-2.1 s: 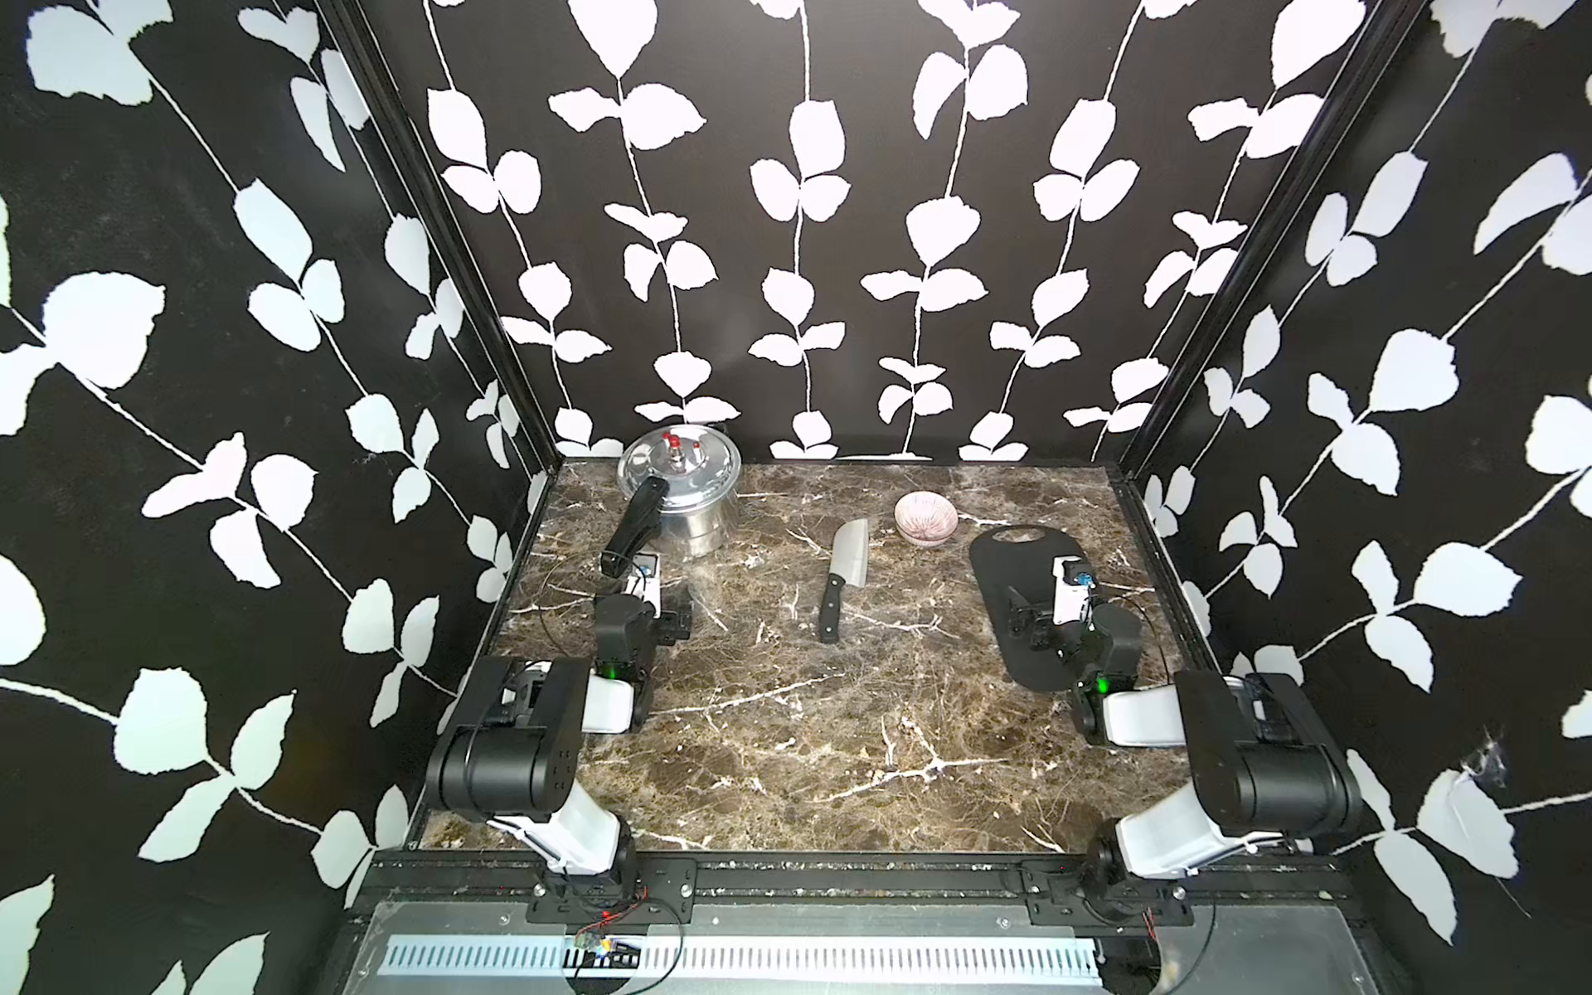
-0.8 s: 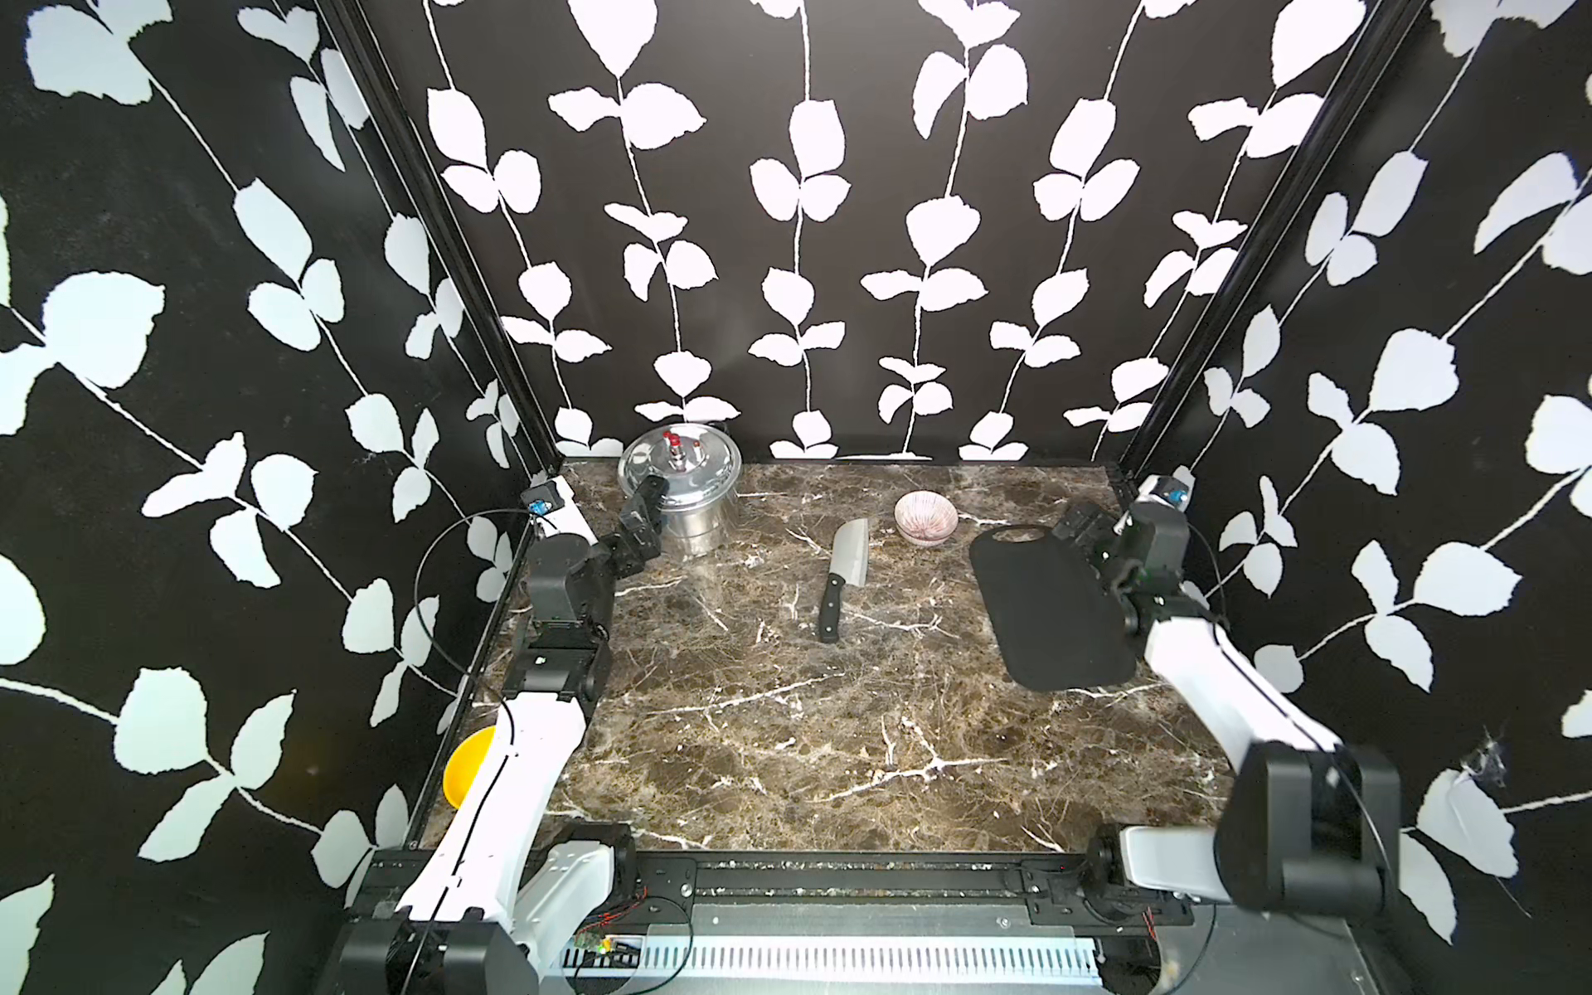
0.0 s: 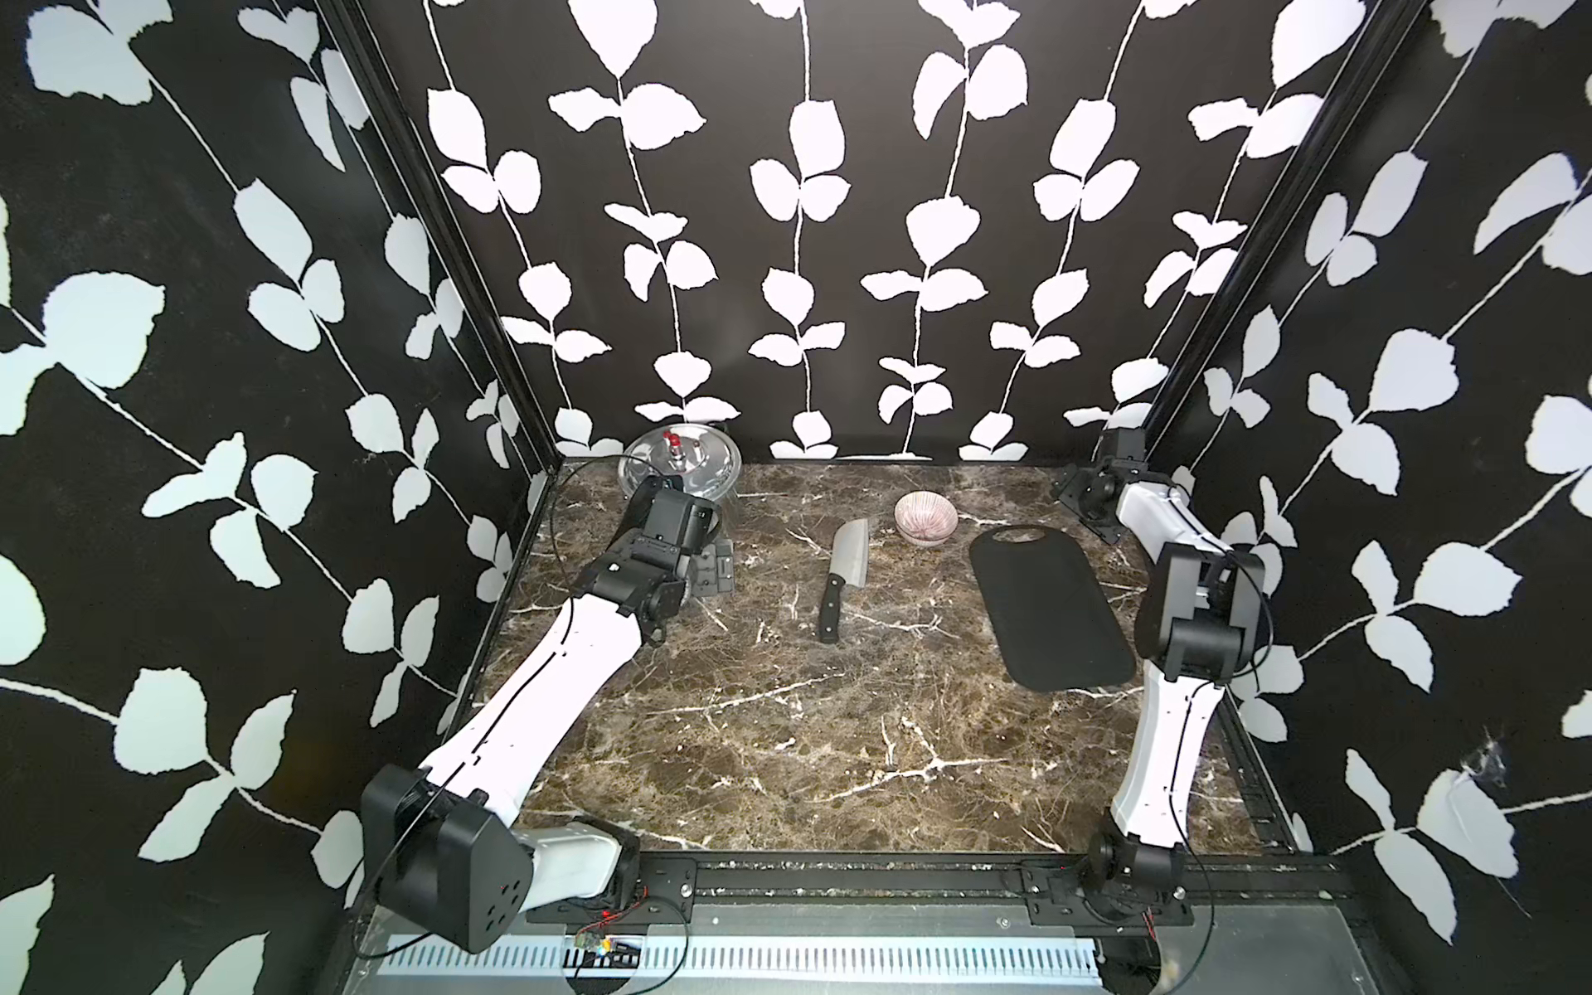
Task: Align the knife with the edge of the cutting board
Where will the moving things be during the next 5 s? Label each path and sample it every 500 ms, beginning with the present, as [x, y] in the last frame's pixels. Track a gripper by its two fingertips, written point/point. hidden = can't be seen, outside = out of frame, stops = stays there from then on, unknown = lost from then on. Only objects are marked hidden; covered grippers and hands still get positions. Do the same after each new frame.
black cutting board: [1052, 607] [1052, 607] [1052, 607] [1052, 607] [1052, 607] [1052, 607] [1052, 607] [1051, 612] [1049, 626] [1030, 642] [946, 667]
left gripper: [682, 572]/[726, 577] [665, 566]/[712, 569] [661, 566]/[708, 570] [658, 557]/[705, 559] [655, 545]/[702, 547] [657, 546]/[704, 548] [660, 547]/[705, 549] [661, 550]/[706, 553] [660, 558]/[706, 561] [659, 566]/[706, 569] [659, 571]/[706, 575]
right gripper: [1057, 493]/[1077, 480] [1045, 515]/[1061, 497] [1017, 538]/[1036, 518] [1002, 552]/[1016, 529] [1057, 510]/[1076, 488] [1029, 513]/[1048, 493] [1002, 516]/[1020, 497] [977, 523]/[993, 505] [957, 538]/[971, 519] [920, 564]/[932, 543] [818, 638]/[827, 611]

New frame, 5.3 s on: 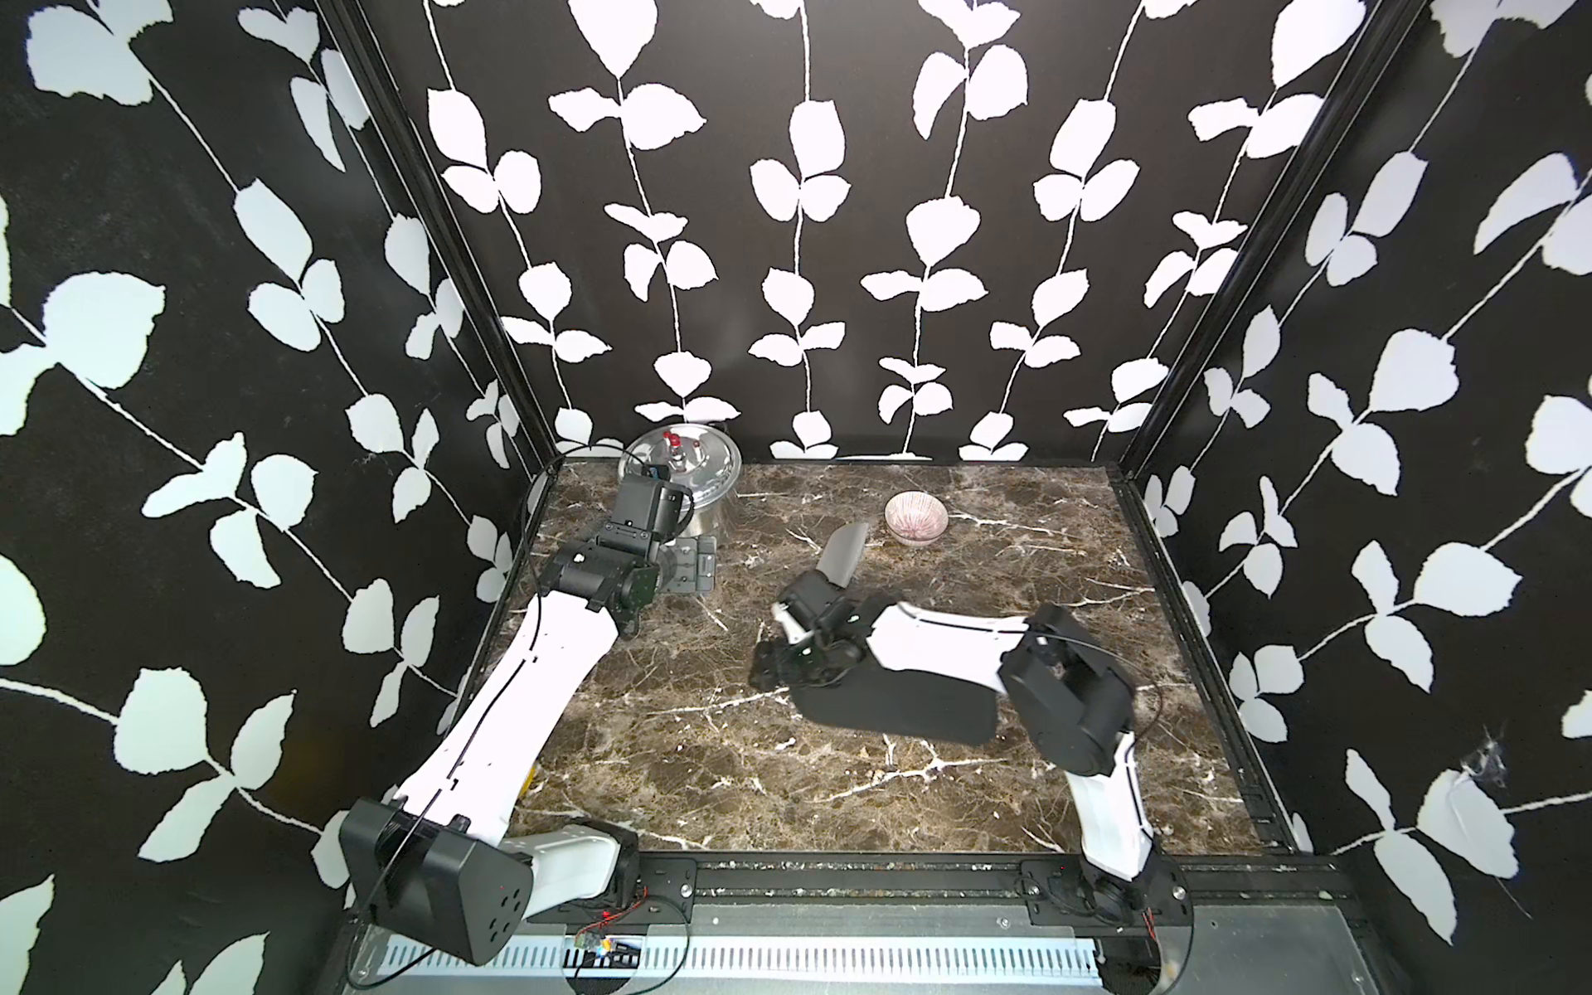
black cutting board: [895, 682] [882, 687] [869, 692] [856, 696] [835, 683] [817, 672] stops
left gripper: [659, 575]/[706, 580] [691, 601]/[735, 606] [722, 628]/[763, 633] [754, 654]/[791, 659] [748, 671]/[785, 672] [743, 684]/[780, 682] [741, 681]/[779, 680] [752, 646]/[791, 648] [771, 618]/[810, 624] [789, 599]/[823, 612] [769, 590]/[799, 599]
right gripper: [756, 682]/[764, 652] [813, 687]/[821, 658] [869, 693]/[878, 663] [925, 699]/[935, 669] [903, 681]/[913, 655] [884, 665]/[894, 643] [883, 664]/[891, 642] [883, 658]/[891, 636] [876, 645]/[885, 623] [886, 624]/[895, 602] [903, 619]/[918, 597]

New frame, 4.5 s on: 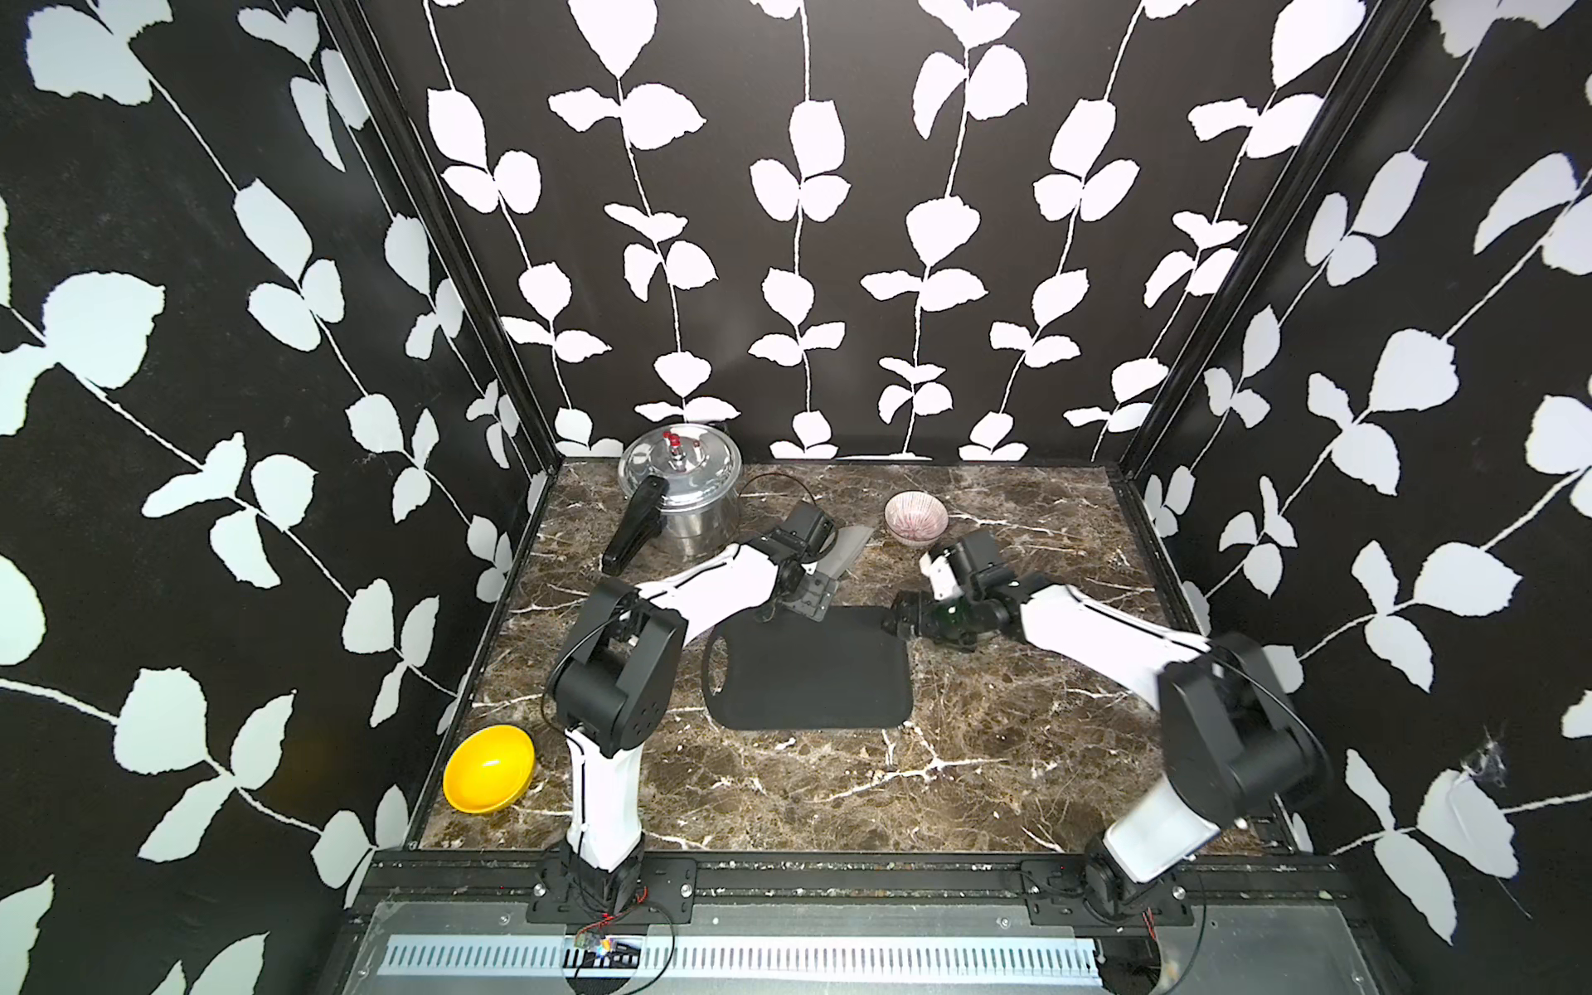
cleaver knife with black handle: [823, 567] [823, 567] [823, 567] [815, 560] [809, 558] [809, 561] [836, 602] [863, 644] [869, 662] [874, 680] [879, 694]
left gripper: [789, 599]/[823, 612] [769, 590]/[799, 599] [779, 582]/[806, 592] [788, 577]/[808, 584] [785, 574]/[805, 581] [787, 579]/[807, 586] [819, 628]/[840, 633] [851, 677]/[873, 679] [856, 695]/[878, 697] [861, 714]/[884, 715] [866, 729]/[888, 729]
right gripper: [886, 624]/[895, 602] [903, 619]/[918, 597] [905, 622]/[923, 597] [911, 622]/[928, 597] [913, 623]/[931, 598] [915, 633]/[935, 608] [928, 648]/[944, 623] [940, 664]/[953, 639] [949, 677]/[960, 650] [958, 689]/[967, 661] [965, 700]/[973, 670]

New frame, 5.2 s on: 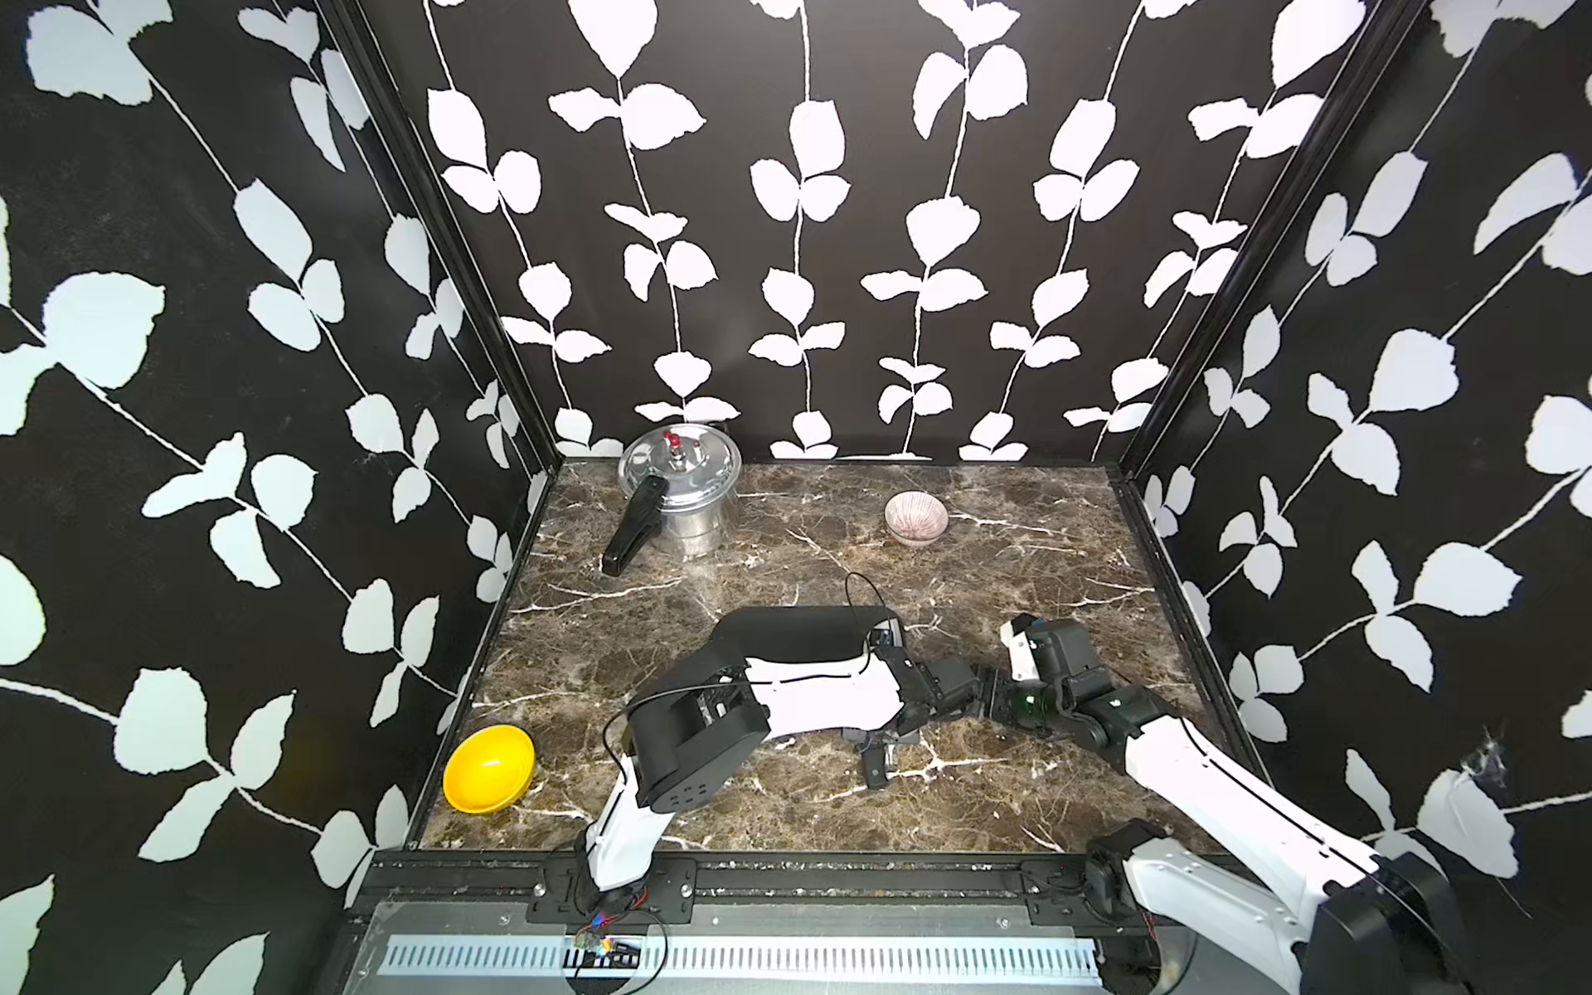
left gripper: [866, 729]/[888, 729] [868, 729]/[891, 729] [868, 729]/[891, 729] [868, 729]/[891, 729] [862, 729]/[898, 729] [859, 695]/[904, 699] [770, 650]/[825, 655] [660, 604]/[724, 609] [595, 579]/[666, 583] stops
right gripper: [965, 701]/[973, 672] [965, 699]/[973, 669] [965, 699]/[973, 669] [965, 699]/[973, 669] [963, 699]/[971, 669] [953, 689]/[968, 661] [979, 648]/[1015, 635] [1016, 599]/[1074, 605] [1035, 573]/[1108, 589] [1029, 583]/[1103, 592] [1024, 593]/[1098, 596]

